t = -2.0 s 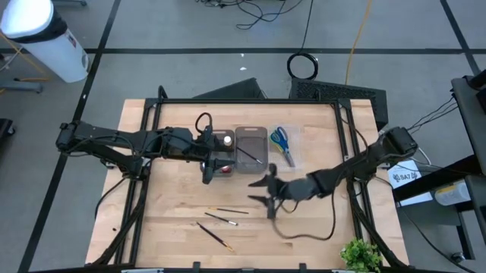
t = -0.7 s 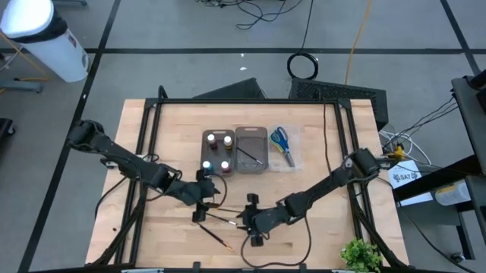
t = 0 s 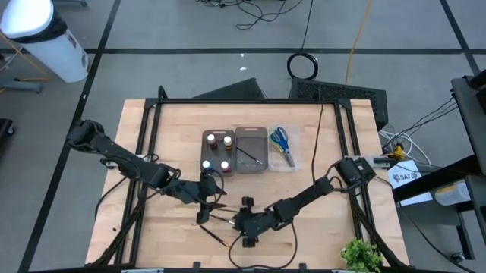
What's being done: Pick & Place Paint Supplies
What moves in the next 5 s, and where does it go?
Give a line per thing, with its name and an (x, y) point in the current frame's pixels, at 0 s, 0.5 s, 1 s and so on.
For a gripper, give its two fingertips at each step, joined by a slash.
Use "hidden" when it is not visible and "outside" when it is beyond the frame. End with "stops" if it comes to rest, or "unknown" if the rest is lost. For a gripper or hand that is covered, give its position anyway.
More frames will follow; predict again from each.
short black paintbrush with silver ferrule: (222, 219) (225, 221) (226, 218) (256, 217) (279, 222) hidden hidden hidden (306, 221) stops
robot's right gripper: (236, 225)/(236, 217) (243, 218)/(243, 217) (238, 219)/(238, 218) (254, 195)/(254, 195) (264, 208)/(265, 206) (279, 230)/(279, 226) (307, 235)/(307, 235) (298, 225)/(298, 225) (300, 224)/(300, 224) (321, 236)/(321, 232) (319, 233)/(320, 225)

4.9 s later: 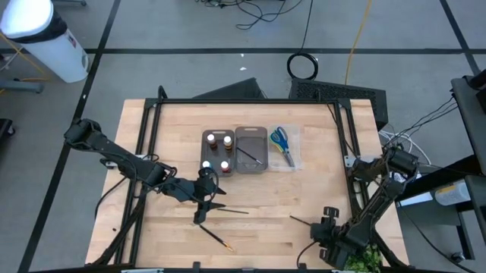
short black paintbrush with silver ferrule: (306, 223) (304, 227) (302, 231) (282, 209) (262, 188) (247, 168) (251, 151) (250, 155) (248, 159) stops
robot's left gripper: (226, 194)/(226, 206) (227, 194)/(226, 206) (227, 194)/(226, 206) (227, 193)/(226, 206) (227, 193)/(226, 206) (228, 193)/(227, 205) (228, 193)/(227, 205) (228, 193)/(227, 205) (227, 196)/(226, 208) (216, 199)/(215, 210) (215, 202)/(214, 213)
robot's right gripper: (318, 234)/(319, 225) (320, 231)/(321, 227) (321, 225)/(321, 224) (290, 226)/(290, 226) (272, 214)/(272, 214) (253, 171)/(253, 171) (258, 157)/(258, 157) (257, 159)/(260, 156) (250, 200)/(249, 192) (258, 222)/(256, 213) (258, 221)/(256, 213)

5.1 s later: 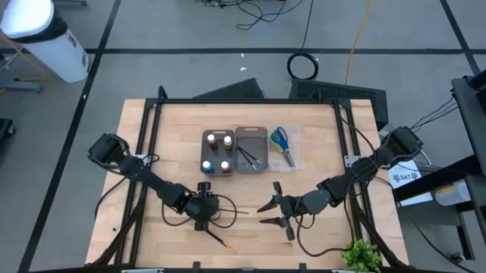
thin paintbrush with yellow tip: (229, 210) (229, 209) (229, 208) (232, 211) (235, 215) (235, 214) (236, 214) (237, 212) (237, 210) stops
robot's left gripper: (214, 203)/(213, 213) (211, 206)/(211, 207) (214, 207)/(214, 207) (217, 209)/(217, 209) (221, 211)/(221, 212) (221, 212)/(221, 212) (221, 211)/(221, 211) (223, 207)/(223, 207) stops
robot's right gripper: (258, 221)/(256, 213) (258, 221)/(256, 213) (258, 221)/(256, 213) (258, 221)/(257, 212) (252, 218)/(251, 206) (250, 223)/(248, 209) (252, 224)/(249, 211) (250, 219)/(249, 205) (250, 214)/(249, 204) (250, 212)/(249, 206) (249, 207)/(249, 207)

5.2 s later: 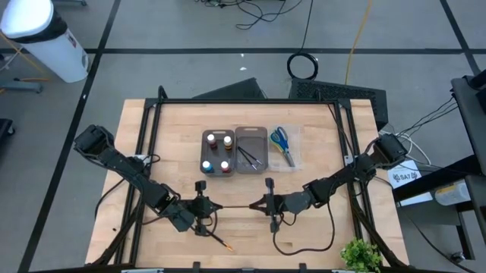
thin paintbrush with yellow tip: (238, 206) (241, 196) (256, 148) (248, 150) (241, 153) stops
slim dark paintbrush: (212, 234) (212, 234) (212, 234) (212, 234) (212, 234) (212, 234) hidden hidden hidden hidden (225, 230)
robot's left gripper: (223, 206)/(223, 207) (220, 216)/(219, 219) (220, 216)/(219, 219) (220, 216)/(219, 219) (220, 216)/(219, 219) (216, 234)/(215, 236) (221, 246)/(220, 248) (234, 231)/(234, 233) (234, 231)/(233, 233) (231, 240)/(230, 242) (227, 242)/(225, 245)
robot's right gripper: (248, 208)/(248, 208) (250, 197)/(250, 197) (264, 155)/(264, 155) (259, 151)/(261, 148) (246, 175)/(249, 164) (252, 211)/(251, 199) (253, 212)/(251, 200) (253, 215)/(251, 203) (245, 221)/(244, 209) (236, 224)/(234, 213) (236, 222)/(235, 214)

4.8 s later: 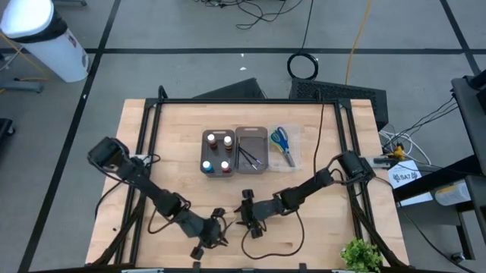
black paintbrush with orange tip: (221, 234) (219, 231) (217, 227) (217, 225) (217, 220) stops
slim dark paintbrush: (225, 231) (226, 229) (227, 222) (231, 219) (235, 203) (246, 177) (257, 152) stops
robot's left gripper: (227, 244)/(226, 246) (226, 241)/(225, 244) (225, 241)/(224, 243) (225, 241)/(224, 243) (225, 241)/(224, 244) (225, 241)/(224, 244) (225, 240)/(224, 243) (225, 240)/(224, 243) (210, 223)/(210, 226) (210, 218)/(210, 221) (213, 216)/(213, 218)
robot's right gripper: (235, 223)/(233, 213) (238, 218)/(238, 215) (243, 217)/(243, 217) (240, 218)/(240, 218) (242, 202)/(242, 202) (262, 162)/(262, 162) (262, 153)/(262, 152) (245, 185)/(245, 175) (244, 214)/(243, 204) stops

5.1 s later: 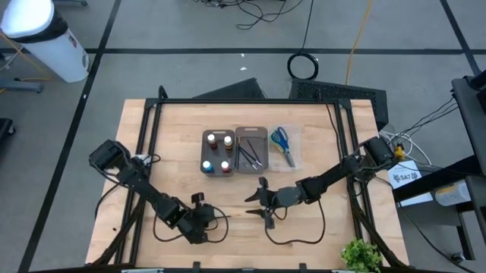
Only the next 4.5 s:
black paintbrush with orange tip: (219, 218) (227, 214) (233, 209) (235, 209) (235, 209) (235, 209) (239, 192) (245, 172) (249, 155) (248, 155)
robot's left gripper: (215, 216)/(215, 218) (225, 210)/(225, 213) (233, 207)/(233, 209) (234, 207)/(234, 210) (234, 207)/(234, 210) (234, 208)/(234, 210) (235, 219)/(234, 222) (232, 219)/(232, 222) (232, 218)/(232, 221) (216, 212)/(215, 215)
robot's right gripper: (244, 211)/(243, 202) (252, 215)/(251, 206) (253, 211)/(253, 204) (252, 206)/(252, 204) (253, 212)/(252, 205) (262, 206)/(262, 205) (253, 207)/(253, 207) (260, 160)/(260, 160) (257, 154)/(260, 152) (254, 178)/(255, 169)

